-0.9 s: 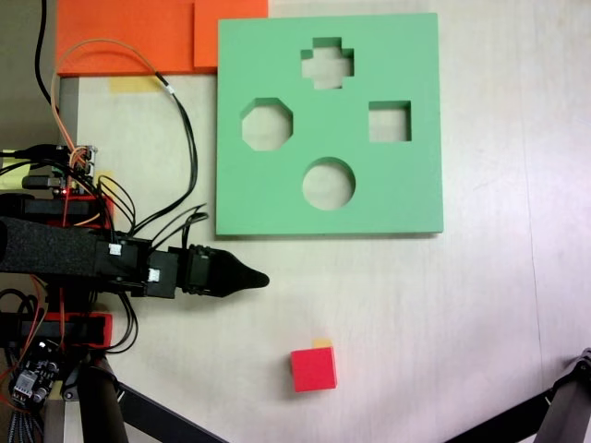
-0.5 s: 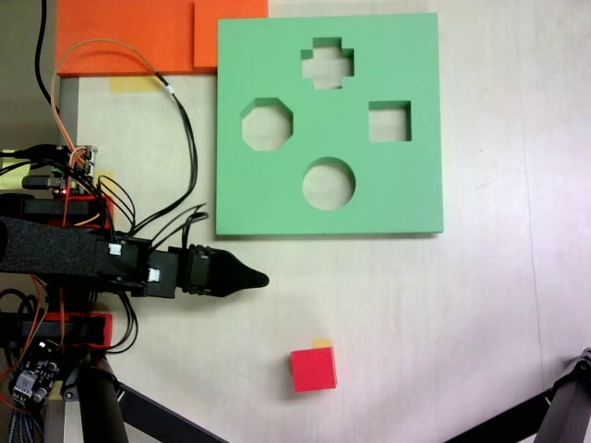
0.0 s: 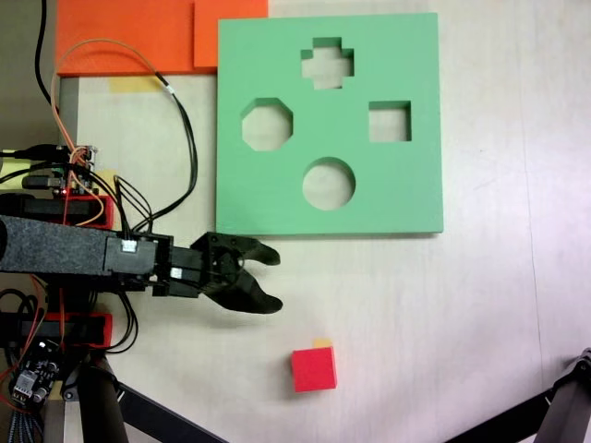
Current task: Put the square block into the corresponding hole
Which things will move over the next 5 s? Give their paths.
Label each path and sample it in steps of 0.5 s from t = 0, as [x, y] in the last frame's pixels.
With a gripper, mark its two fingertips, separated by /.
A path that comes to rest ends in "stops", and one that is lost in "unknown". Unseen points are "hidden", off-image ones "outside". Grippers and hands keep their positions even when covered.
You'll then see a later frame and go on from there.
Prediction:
red square block: [313, 368] [313, 368] [313, 368] [313, 368] hidden hidden [307, 282] [365, 171] [377, 124] [386, 117] [391, 113]
black robot gripper: [279, 260]/[282, 305] [299, 320]/[301, 362] [299, 332]/[301, 400] [314, 339]/[312, 404] [319, 330]/[317, 372] [309, 317]/[307, 359] [310, 262]/[307, 305] [362, 152]/[359, 196] [374, 106]/[374, 148] [382, 100]/[381, 142] [388, 97]/[386, 139]

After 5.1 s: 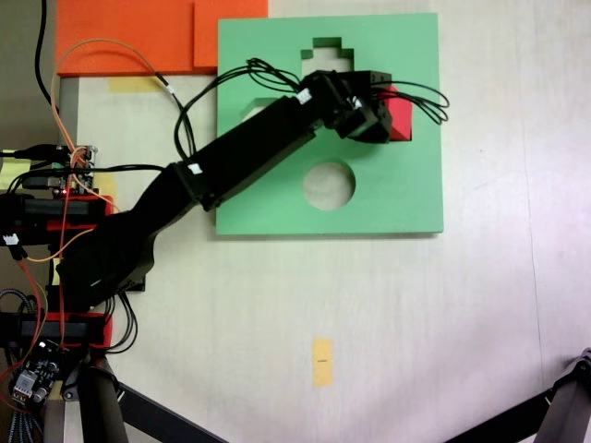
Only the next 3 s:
black robot gripper: [388, 97]/[386, 139] [393, 95]/[393, 139] [385, 96]/[383, 139] [389, 100]/[389, 145] [381, 99]/[383, 161] [333, 183]/[344, 254] [296, 284]/[307, 329]

